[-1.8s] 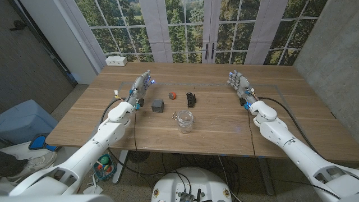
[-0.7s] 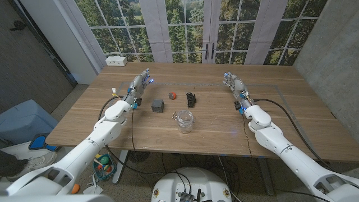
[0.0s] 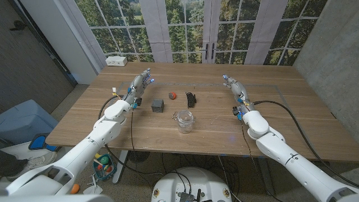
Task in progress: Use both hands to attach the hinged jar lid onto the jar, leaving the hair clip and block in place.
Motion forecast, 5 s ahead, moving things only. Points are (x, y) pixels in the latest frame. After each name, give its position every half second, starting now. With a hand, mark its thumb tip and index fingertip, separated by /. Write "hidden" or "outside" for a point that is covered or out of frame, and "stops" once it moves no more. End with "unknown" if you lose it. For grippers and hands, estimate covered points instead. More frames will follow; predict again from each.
left robot hand: (154, 80)/(150, 68) (155, 79)/(151, 68) (156, 79)/(152, 68) (157, 80)/(153, 68) (158, 80)/(155, 68) (159, 80)/(156, 68) (160, 81)/(157, 68) stops
right robot hand: (223, 84)/(224, 75) (223, 86)/(222, 78) (221, 88)/(220, 81) (217, 89)/(218, 84) (212, 93)/(214, 88) (208, 97)/(210, 91) (204, 102)/(207, 95) (200, 107)/(204, 99) (196, 109)/(200, 100) (193, 111)/(198, 102) (190, 113)/(196, 103)

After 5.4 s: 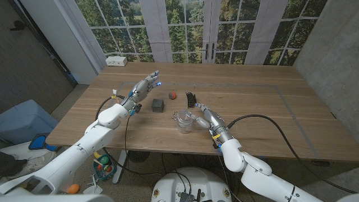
left robot hand: (161, 83)/(159, 71) (163, 86)/(160, 74) (165, 95)/(164, 82) (166, 96)/(163, 87) (163, 96)/(161, 86) (165, 99)/(169, 88) (167, 110)/(172, 100) (165, 115)/(171, 104) (164, 118)/(172, 104) (166, 121)/(176, 105) (168, 125)/(178, 110)

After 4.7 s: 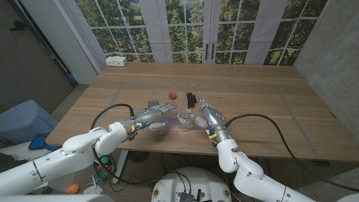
clear glass jar with hinged lid: (186, 120) (186, 120) (187, 120) (187, 117) (188, 114) (189, 113) stops
left robot hand: (167, 123)/(177, 107) (169, 127)/(178, 113) (170, 130)/(179, 117) (171, 129)/(178, 116) (172, 127)/(177, 114) (173, 125)/(177, 110) (174, 120)/(176, 107) (173, 115)/(176, 105) (175, 113)/(176, 102) (176, 116)/(177, 106) (177, 115)/(176, 109)
right robot hand: (189, 114)/(197, 99) (190, 115)/(198, 99) (191, 114)/(199, 98) (191, 111)/(200, 96) (192, 108)/(202, 95) (193, 107)/(204, 94) stops

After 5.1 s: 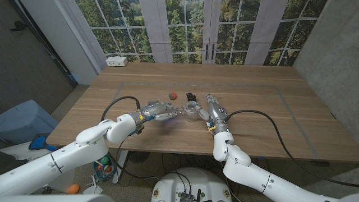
left robot hand: (177, 114)/(176, 109) (179, 118)/(178, 114) (178, 120)/(179, 117) (178, 115)/(178, 112) (177, 106)/(177, 103) (175, 100)/(175, 95) (173, 96)/(175, 87) (173, 91)/(174, 81) (173, 86)/(173, 77) (173, 84)/(172, 75) (172, 82)/(171, 71)
right robot hand: (195, 107)/(206, 95) (196, 107)/(207, 95) (196, 106)/(207, 95) (195, 106)/(207, 95) (194, 104)/(206, 95) (193, 103)/(206, 94) (195, 103)/(206, 93) (194, 102)/(203, 95) (196, 95)/(204, 93) (204, 91)/(203, 88) (211, 90)/(208, 85)

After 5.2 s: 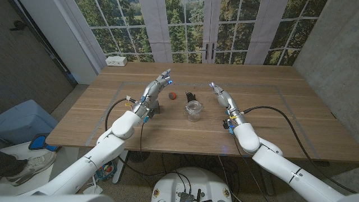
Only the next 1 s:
left robot hand: (172, 81)/(170, 70) (171, 76)/(168, 65) (169, 74)/(165, 63)
right robot hand: (214, 90)/(210, 84) (217, 87)/(215, 80) (223, 84)/(223, 76)

